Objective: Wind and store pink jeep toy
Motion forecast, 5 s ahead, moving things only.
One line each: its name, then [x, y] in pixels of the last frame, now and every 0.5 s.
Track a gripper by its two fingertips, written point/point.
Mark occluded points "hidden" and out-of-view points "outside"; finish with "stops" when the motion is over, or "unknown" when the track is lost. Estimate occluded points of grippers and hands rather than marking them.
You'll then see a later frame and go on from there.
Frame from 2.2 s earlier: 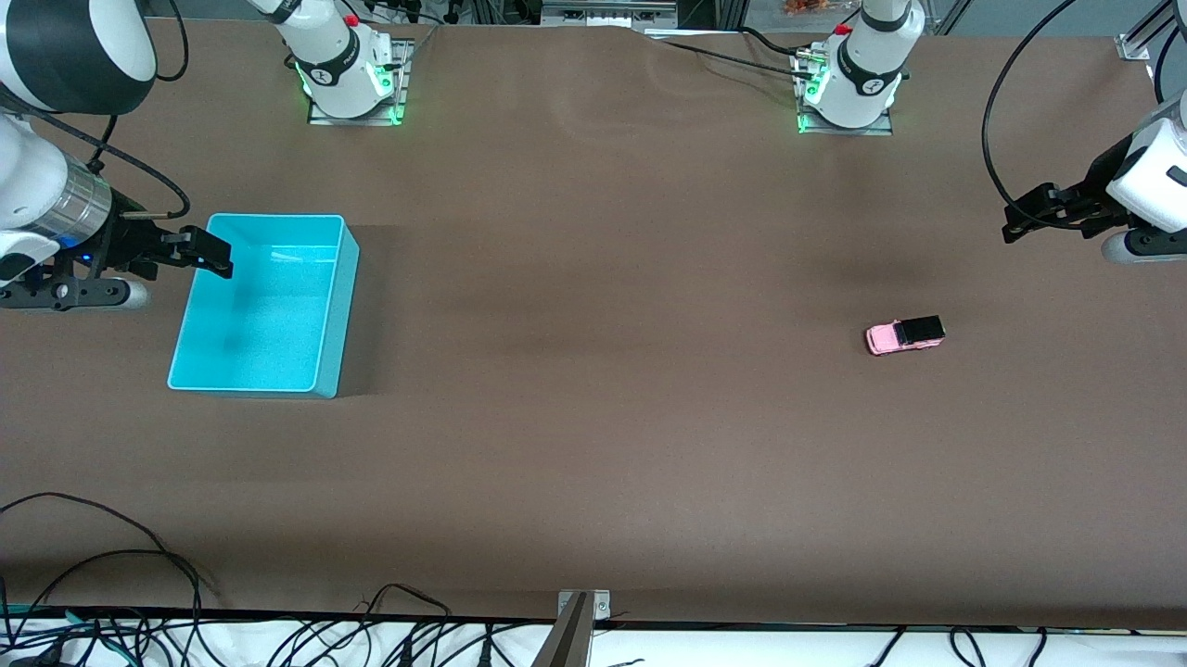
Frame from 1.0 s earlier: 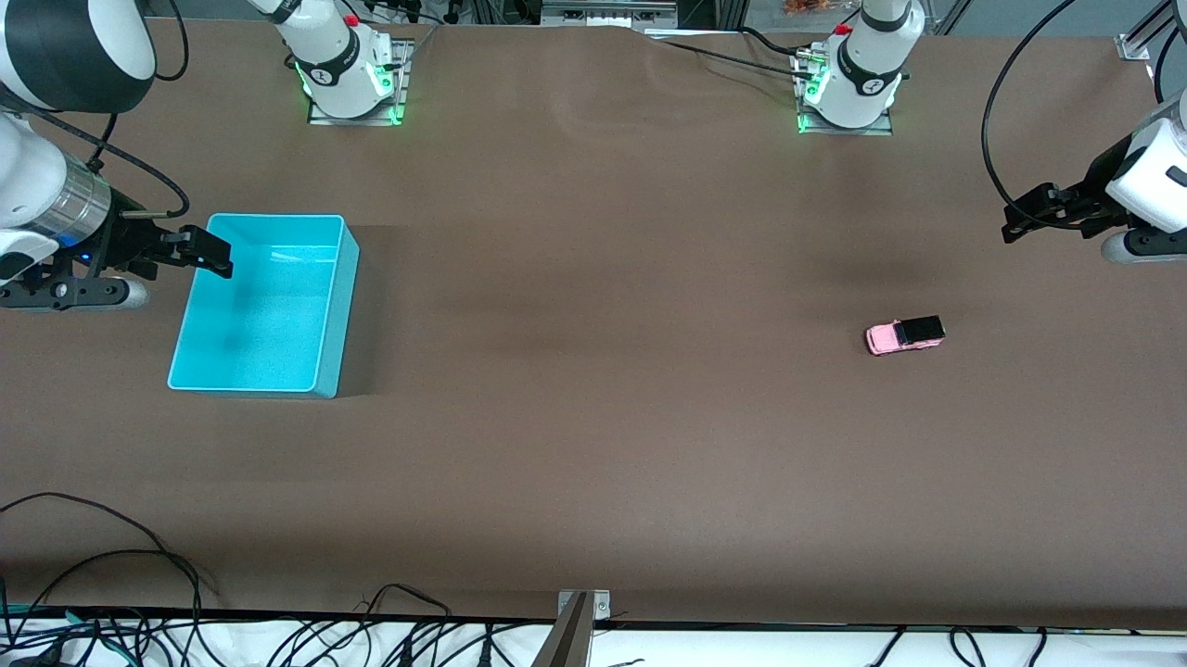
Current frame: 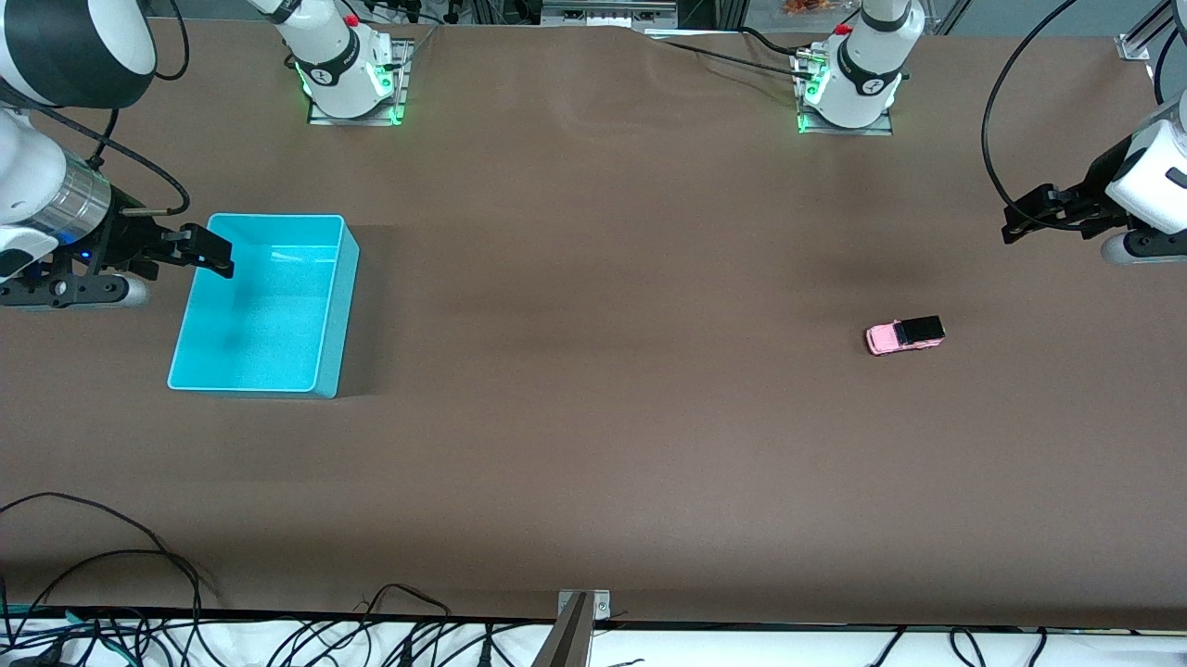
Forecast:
robot's left gripper: [1008, 234]/[1079, 230] [1006, 236]/[1077, 232] [1004, 238]/[1074, 234] [986, 244]/[1055, 241] [977, 262]/[1040, 257] [946, 277]/[1003, 272] [925, 306]/[977, 301] [909, 301]/[959, 314] [902, 295]/[940, 328] [902, 307]/[929, 349] [908, 311]/[932, 353]

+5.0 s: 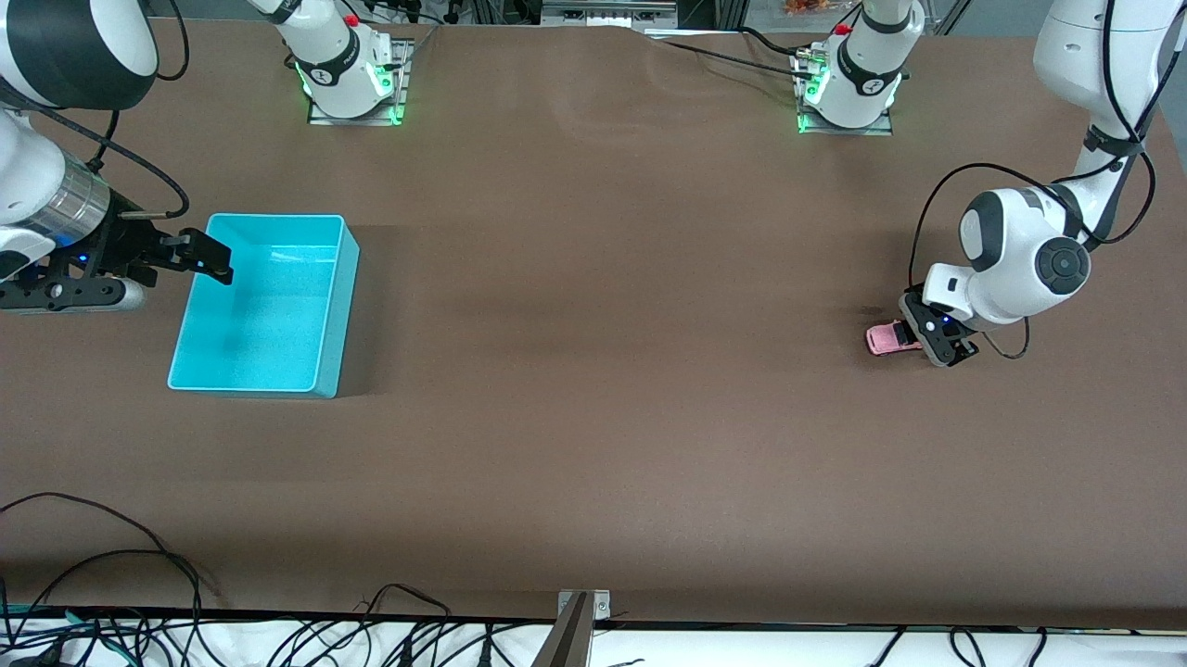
pink toy jeep: [905, 335] [905, 338] [904, 344] [897, 341] [890, 335] [896, 335] [916, 337] [953, 337] [997, 328] [1016, 321] [1018, 321]
robot's left gripper: [908, 312]/[932, 353] [912, 322]/[931, 358] [913, 330]/[925, 354] [900, 333]/[907, 358] [900, 324]/[904, 349] [906, 323]/[909, 349] [927, 325]/[931, 350] [964, 323]/[970, 348] [1008, 314]/[1016, 338] [1027, 308]/[1033, 332] [1029, 307]/[1036, 331]

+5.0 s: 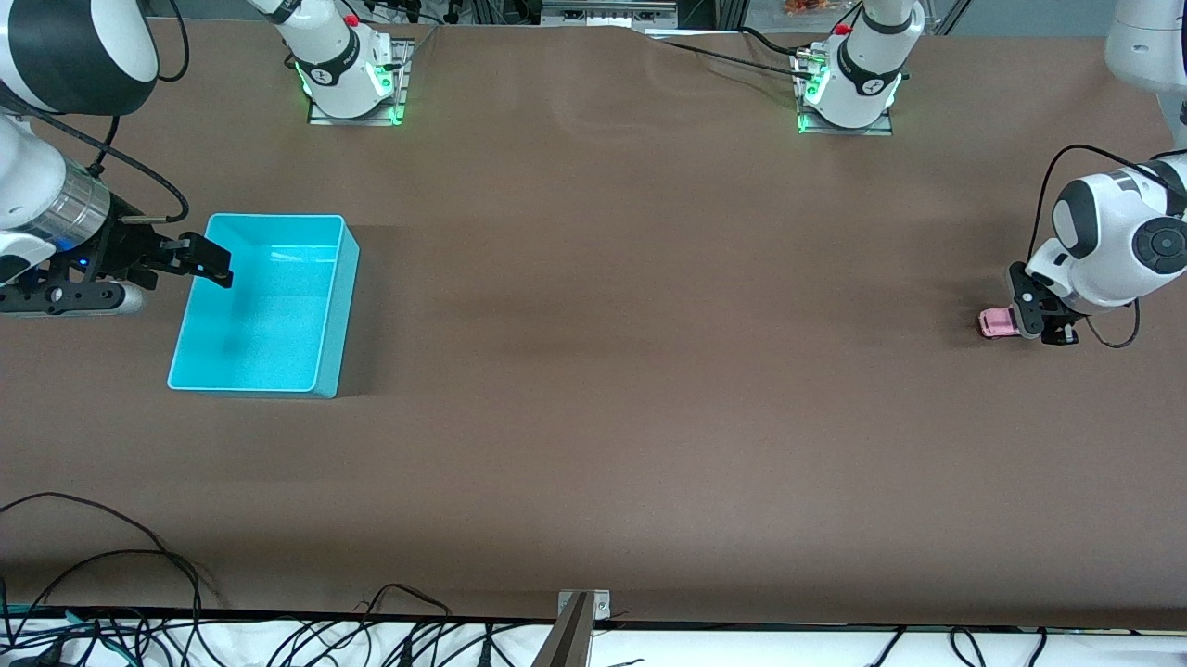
pink toy jeep: [1018, 321] [1020, 328] [1020, 328] [1020, 328] [1020, 328] [1020, 328] [1015, 329] [994, 335] [976, 337] [987, 336] [1013, 331]
robot's left gripper: [1029, 307]/[1036, 331] [1033, 316]/[1040, 340] [1032, 315]/[1039, 340] [1031, 316]/[1038, 340] [1031, 316]/[1038, 340] [1031, 316]/[1038, 341] [1025, 317]/[1031, 341] [1006, 321]/[1012, 346] [983, 323]/[989, 348] [996, 323]/[1001, 347] [1021, 318]/[1028, 342]

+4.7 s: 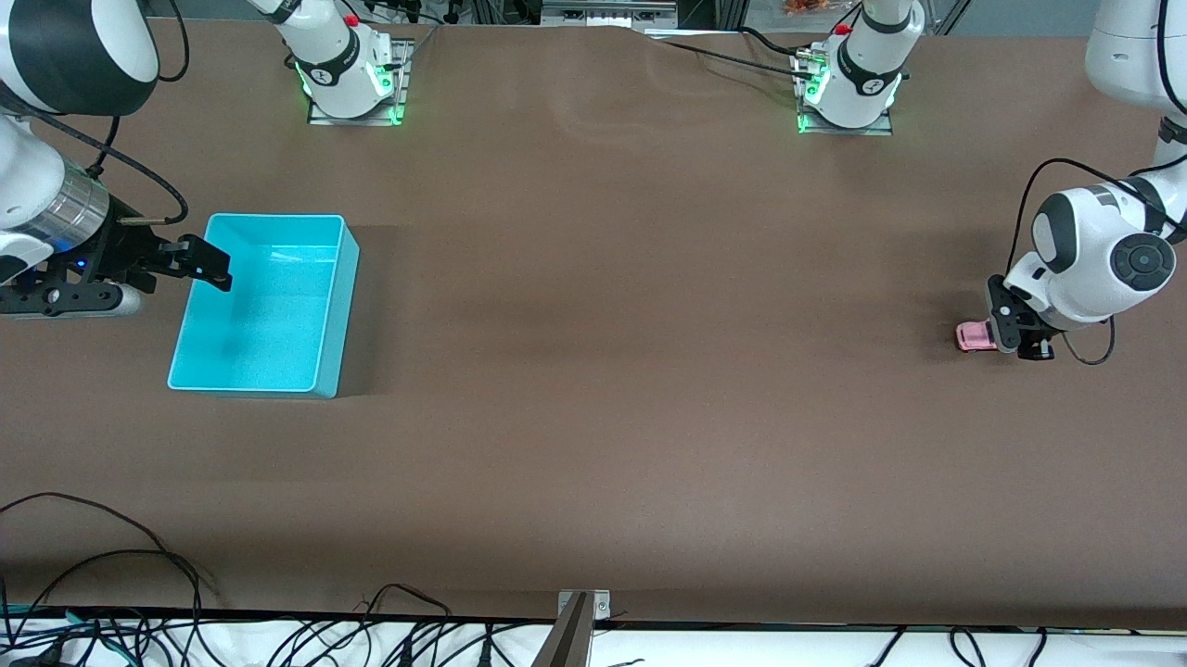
pink toy jeep: [994, 335] [1025, 328] [1043, 322] [1046, 321] [1022, 323] [956, 328] [865, 334] [774, 340] [691, 345] [623, 349] [596, 350]
robot's left gripper: [1007, 322]/[1013, 346] [1037, 315]/[1045, 339] [1060, 308]/[1068, 332] [1069, 307]/[1078, 331] [1063, 293]/[1077, 337] [1069, 298]/[1083, 342] [1037, 326]/[1061, 371] [1056, 333]/[1090, 380] [1072, 311]/[1123, 357] [1060, 288]/[1128, 328] [1056, 237]/[1138, 259]
robot's right gripper: [157, 286]/[226, 284] [157, 286]/[226, 284] [157, 286]/[226, 284] [157, 286]/[226, 284] [157, 286]/[226, 284] [157, 286]/[226, 284] [157, 286]/[226, 284] [157, 286]/[226, 284] [157, 286]/[226, 284] [159, 288]/[229, 285] [240, 283]/[308, 268]

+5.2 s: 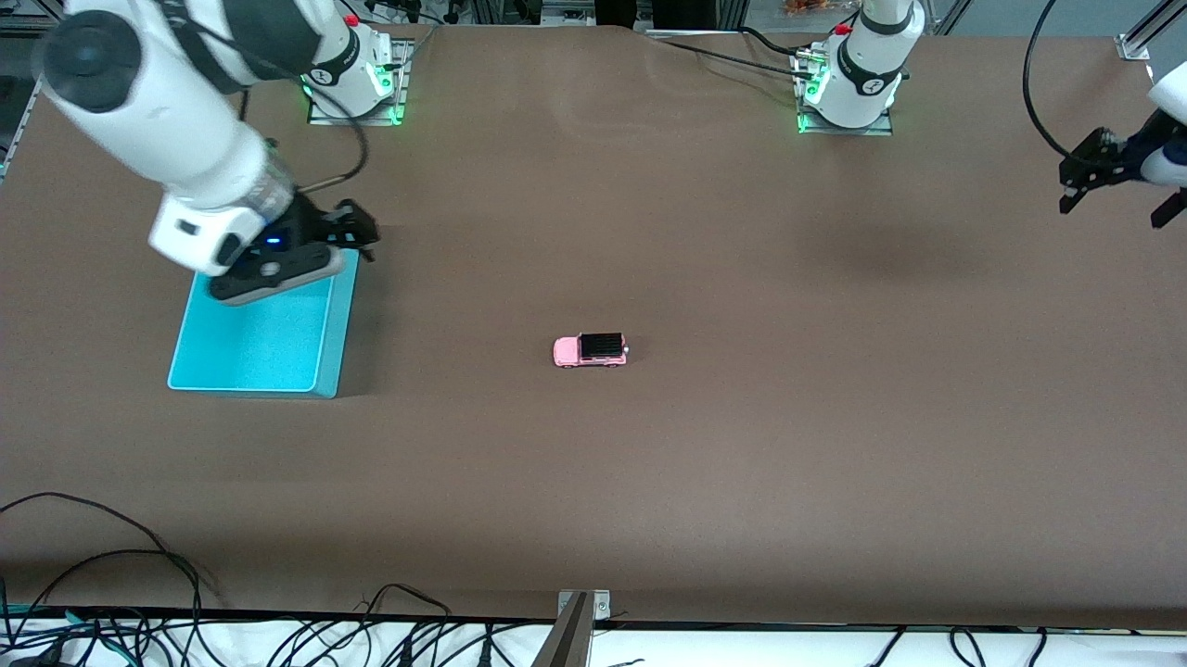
pink toy jeep: [592, 350] [592, 350] [592, 350] [592, 350] [592, 350] [591, 350] [589, 352] [587, 358] [543, 361] [443, 346] [317, 304]
robot's left gripper: [1066, 206]/[1151, 219] [1003, 175]/[1085, 173] [1014, 190]/[1096, 186] [1015, 195]/[1096, 190] [1012, 196]/[1093, 190] [1013, 200]/[1093, 194] [1011, 200]/[1091, 195] [1006, 200]/[1087, 195] stops
robot's right gripper: [301, 278]/[367, 256] [469, 292]/[518, 255] [569, 308]/[583, 260] [589, 328]/[595, 284] [595, 350]/[598, 306] [594, 358]/[597, 315] [592, 367]/[596, 324] [591, 368]/[593, 340] [555, 371]/[560, 345] [424, 363]/[435, 333] [297, 308]/[313, 279]

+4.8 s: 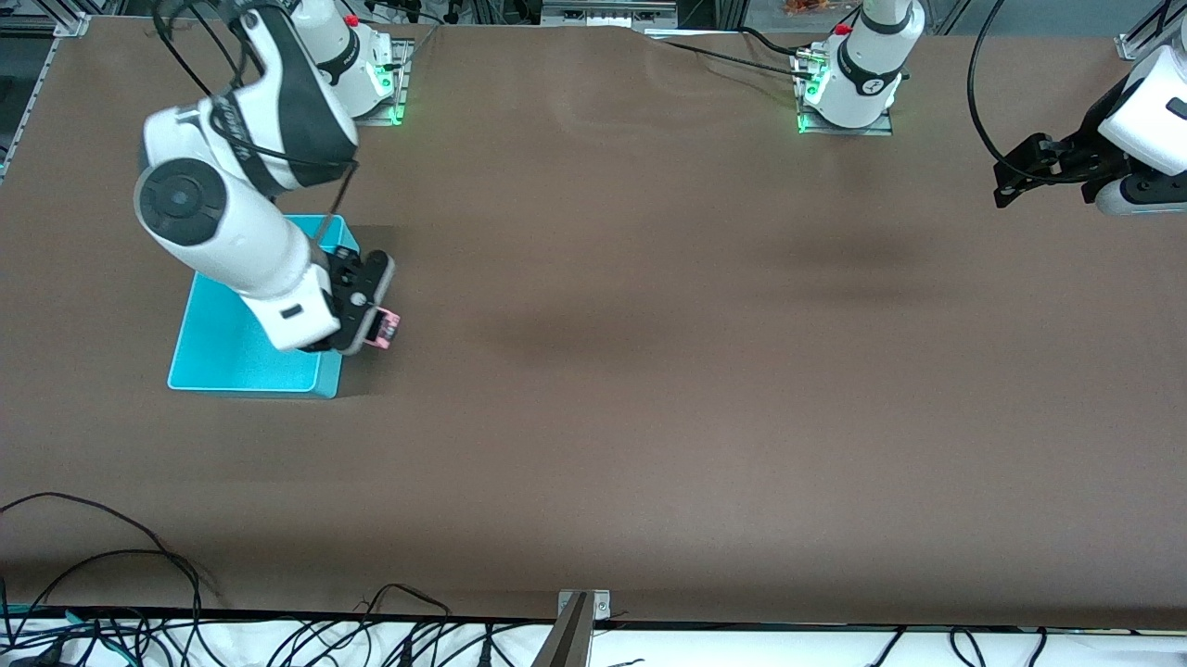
pink toy jeep: [358, 322] [252, 274] [275, 278] stops
robot's right gripper: [344, 332]/[358, 302] [239, 282]/[256, 256] [273, 291]/[279, 265] [280, 290]/[285, 265] [276, 286]/[280, 262] [276, 296]/[282, 250] [250, 320]/[264, 269] [202, 317]/[246, 275] [157, 303]/[224, 288] [150, 287]/[219, 283] [152, 244]/[219, 242]

